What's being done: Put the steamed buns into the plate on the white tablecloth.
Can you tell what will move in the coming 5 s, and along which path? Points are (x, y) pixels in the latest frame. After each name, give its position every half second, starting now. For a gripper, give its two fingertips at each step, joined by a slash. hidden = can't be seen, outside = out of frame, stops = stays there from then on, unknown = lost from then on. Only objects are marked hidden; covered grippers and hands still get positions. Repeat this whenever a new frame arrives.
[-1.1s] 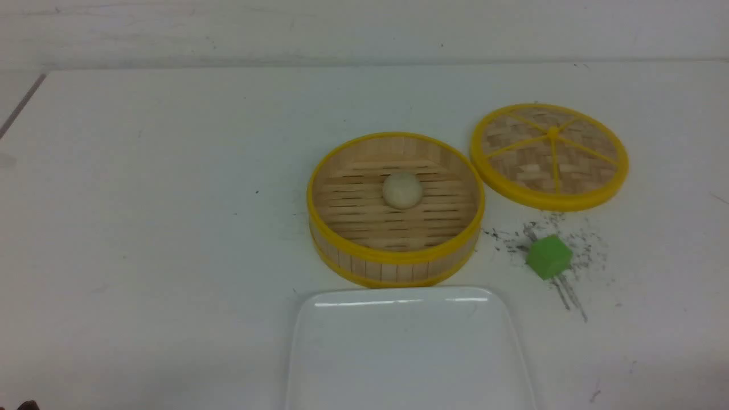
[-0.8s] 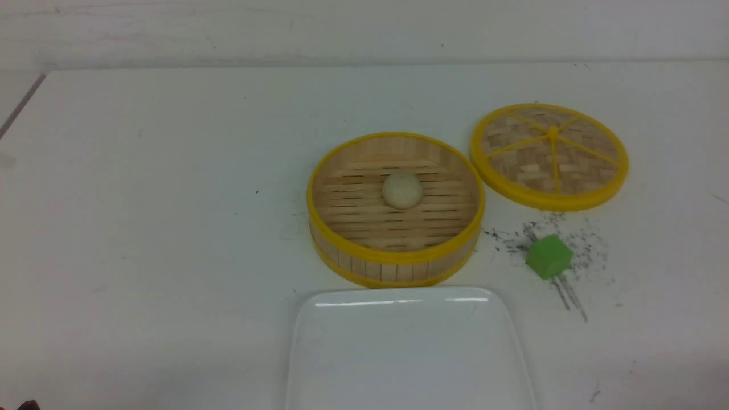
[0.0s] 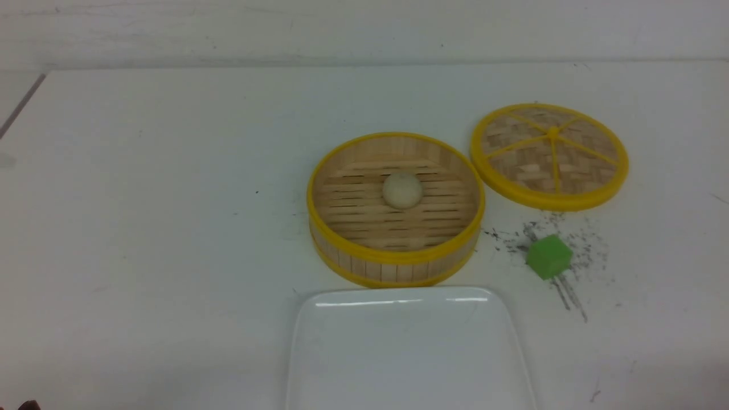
white steamed bun: (402, 190) (402, 190) (402, 190) (402, 190) (402, 190) (405, 187) (425, 166) (486, 254) (451, 360) (453, 371) (453, 371)
robot's right gripper: outside outside outside (697, 297)/(703, 297) (467, 224)/(482, 218) (400, 186)/(433, 171) (411, 178)/(414, 177) (489, 218)/(493, 216) (441, 372)/(460, 361) (453, 329)/(496, 302) outside

